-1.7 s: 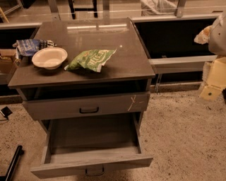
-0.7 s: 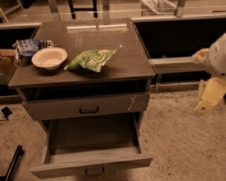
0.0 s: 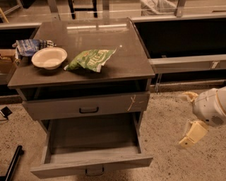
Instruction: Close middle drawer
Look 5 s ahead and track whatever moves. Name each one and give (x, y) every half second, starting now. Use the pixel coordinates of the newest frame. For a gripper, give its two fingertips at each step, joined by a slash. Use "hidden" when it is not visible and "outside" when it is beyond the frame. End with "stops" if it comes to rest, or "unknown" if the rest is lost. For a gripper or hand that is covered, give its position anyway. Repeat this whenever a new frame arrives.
robot gripper: (178, 97)/(177, 146) (167, 107)/(163, 156) (155, 118)/(148, 165) (154, 119)/(148, 166) (151, 128)/(145, 171) (143, 142)/(140, 172) (136, 155)/(135, 166) (131, 163)/(131, 164) (125, 167)/(125, 168) (119, 169)/(119, 171) (115, 168)/(115, 169)

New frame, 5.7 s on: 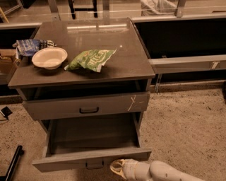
gray wooden drawer with black handle: (93, 143) (93, 140) (93, 137) (93, 134) (93, 130) stops
robot gripper: (110, 166)/(110, 167) (111, 161)/(111, 162) (113, 155)/(113, 157) (115, 148)/(113, 158) (122, 136)/(113, 171) (119, 135)/(112, 165) (117, 132)/(112, 152) (122, 125)/(116, 153) (127, 120)/(119, 154) (123, 126)/(118, 149) (119, 133)/(117, 145)

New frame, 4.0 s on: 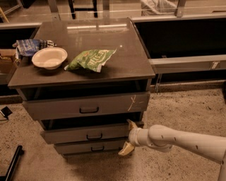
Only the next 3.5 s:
robot gripper: (127, 120)/(119, 154) (123, 126)/(118, 149) (119, 133)/(117, 145) (117, 138)/(117, 142) (118, 138)/(118, 140) (119, 137)/(119, 139) (121, 131)/(119, 146) (122, 126)/(119, 154)

